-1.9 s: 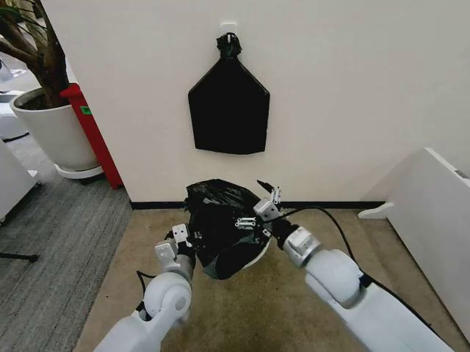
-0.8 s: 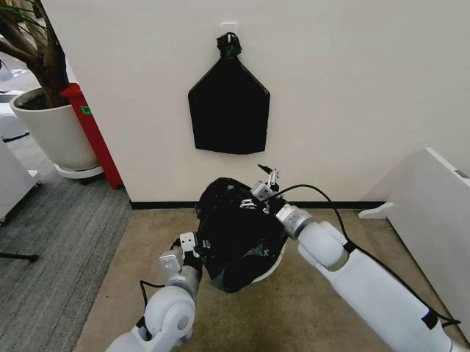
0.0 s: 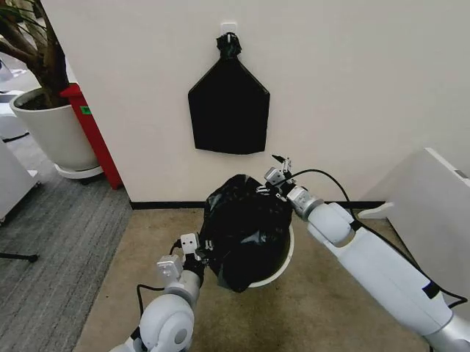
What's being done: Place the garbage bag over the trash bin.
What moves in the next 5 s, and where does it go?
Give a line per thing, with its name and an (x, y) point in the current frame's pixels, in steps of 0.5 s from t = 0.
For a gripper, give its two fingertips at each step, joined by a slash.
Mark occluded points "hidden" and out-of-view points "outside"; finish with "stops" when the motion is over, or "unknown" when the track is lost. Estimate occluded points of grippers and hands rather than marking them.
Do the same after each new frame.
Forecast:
black garbage bag: (246, 230) (243, 225) (238, 225) (232, 224) (228, 221) (226, 218) (226, 218) (225, 217) (224, 217) (222, 216) (218, 214)
white trash bin: (253, 245) (251, 240) (245, 238) (235, 235) (230, 232) (227, 229) (226, 227) (225, 224) (224, 221) (221, 222) (216, 221)
robot's left gripper: (210, 232)/(210, 232) (208, 226)/(209, 226) (203, 227)/(204, 227) (196, 225)/(196, 225) (193, 220)/(193, 219) (191, 218)/(192, 218) (188, 217)/(188, 217) (192, 214)/(193, 214) (186, 214)/(187, 213) (182, 221)/(183, 220) (181, 221)/(181, 221)
robot's right gripper: (272, 157)/(253, 177) (282, 165)/(264, 183) (283, 157)/(264, 176) (276, 150)/(248, 164) (277, 195)/(250, 205) (282, 203)/(256, 213) (295, 204)/(269, 214) (298, 214)/(273, 225) (299, 222)/(275, 234) (303, 201)/(277, 212) (306, 191)/(278, 204)

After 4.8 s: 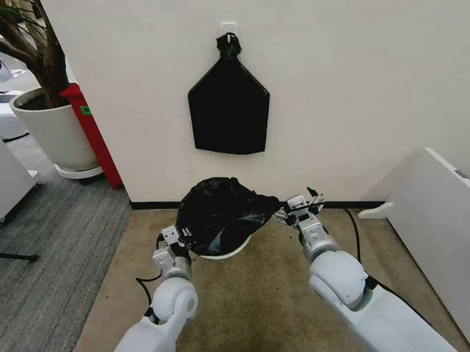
black garbage bag: (220, 216) (215, 212) (212, 210) (216, 210) (221, 210) (223, 208) (224, 205) (225, 203) (220, 206) (223, 213) (230, 218)
white trash bin: (219, 223) (212, 218) (208, 215) (212, 215) (217, 215) (220, 213) (223, 210) (225, 208) (221, 210) (223, 216) (230, 221)
robot's left gripper: (182, 222)/(182, 222) (177, 217)/(178, 217) (170, 216)/(171, 216) (180, 220)/(180, 220) (182, 214)/(182, 214) (182, 212)/(182, 211) (187, 212)/(187, 212) (193, 217)/(194, 216) (189, 217)/(189, 217) (183, 218)/(184, 218) (195, 217)/(195, 217)
robot's right gripper: (306, 189)/(277, 201) (301, 210)/(276, 223) (291, 224)/(267, 240) (273, 196)/(244, 207) (275, 213)/(248, 223) (270, 226)/(244, 238) (270, 226)/(245, 238) (273, 223)/(249, 234) (272, 225)/(248, 236) (276, 209)/(248, 222) (244, 201)/(229, 210)

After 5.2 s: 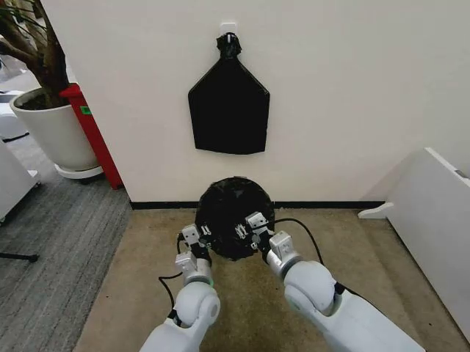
black garbage bag: (235, 219) (249, 223) (247, 223) (244, 223) (241, 223) (237, 224) (238, 228) (241, 230) (240, 232) (238, 231) (241, 230)
white trash bin: (235, 221) (248, 225) (246, 225) (244, 225) (241, 226) (237, 226) stops
robot's left gripper: (200, 217)/(201, 217) (213, 217)/(214, 217) (215, 215)/(216, 215) (218, 218)/(218, 218) (204, 219)/(204, 218) (200, 220)/(200, 220) (202, 221)/(202, 221) (206, 220)/(207, 220) (203, 219)/(204, 219) (205, 219)/(206, 219) (208, 221)/(209, 221)
robot's right gripper: (242, 210)/(233, 215) (239, 215)/(239, 215) (244, 212)/(244, 212) (246, 212)/(246, 212) (239, 210)/(239, 210) (261, 186)/(260, 186) (260, 156)/(248, 170) (260, 154)/(249, 181) (259, 162)/(252, 189) (249, 164)/(244, 189) (246, 161)/(240, 186)

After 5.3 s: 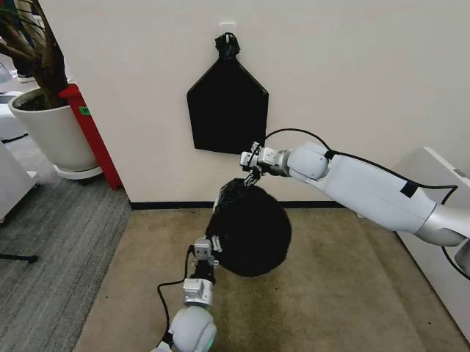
black garbage bag: (249, 230) (245, 228) (242, 227) (239, 222) (236, 218) (241, 223) (248, 231) (252, 238) (244, 238) (244, 238) (248, 239)
white trash bin: (247, 231) (244, 231) (242, 230) (239, 226) (237, 222) (241, 227) (248, 234) (251, 239) (244, 239) stops
robot's right gripper: (241, 156)/(235, 182) (246, 153)/(240, 177) (247, 141)/(239, 167) (260, 94)/(237, 124) (299, 144)/(270, 156) (305, 171)/(276, 178) (266, 140)/(244, 161) (231, 149)/(224, 175) (238, 154)/(237, 179) (236, 167)/(237, 191) (236, 172)/(239, 196)

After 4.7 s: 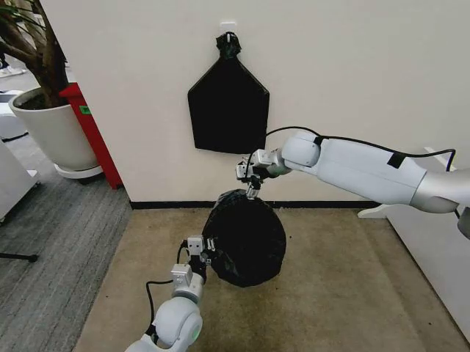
black garbage bag: (245, 238) (250, 240) (252, 241) (244, 239) (242, 238) (247, 233) (246, 233) (246, 233) (250, 231) (253, 229) (254, 230)
white trash bin: (244, 240) (249, 241) (251, 243) (243, 241) (242, 239) (246, 235) (246, 235) (246, 235) (249, 234) (253, 233) (253, 233)
robot's left gripper: (210, 228)/(210, 228) (214, 226)/(215, 226) (216, 227)/(216, 227) (209, 228)/(210, 228) (207, 230)/(207, 230) (211, 226)/(212, 226) (211, 225)/(211, 225) (210, 225)/(210, 225) (212, 221)/(212, 221) (215, 222)/(216, 222) (216, 220)/(216, 220)
robot's right gripper: (235, 172)/(238, 196) (237, 170)/(239, 193) (240, 171)/(242, 194) (232, 172)/(236, 197) (227, 150)/(225, 177) (240, 159)/(234, 182) (243, 175)/(239, 186) (242, 187)/(242, 187) (232, 184)/(232, 184) (233, 175)/(233, 175) (248, 179)/(247, 179)

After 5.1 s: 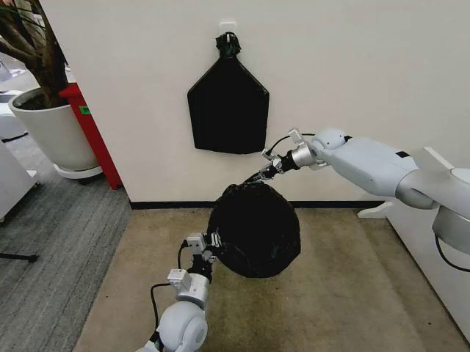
black garbage bag: (254, 230) (250, 229) (247, 228) (243, 227) (254, 225) (250, 223) (246, 222) (245, 223) (247, 222) (248, 226) (248, 232)
white trash bin: (253, 233) (250, 232) (247, 231) (244, 230) (254, 228) (250, 226) (246, 225) (245, 226) (247, 225) (248, 228) (248, 234)
robot's left gripper: (216, 220)/(216, 220) (211, 223)/(211, 223) (207, 228)/(207, 228) (211, 235)/(211, 235) (224, 240)/(225, 240) (220, 238)/(220, 238) (216, 236)/(216, 236) (215, 235)/(215, 235) (216, 235)/(216, 235) (218, 237)/(218, 237) (218, 240)/(218, 240)
robot's right gripper: (248, 180)/(248, 180) (238, 167)/(235, 171) (242, 108)/(225, 124) (341, 127)/(308, 138) (357, 176)/(325, 178) (332, 207)/(303, 209) (317, 233)/(290, 237) (317, 231)/(290, 236) (312, 245)/(286, 249) (311, 251)/(286, 254) (310, 249)/(284, 254)

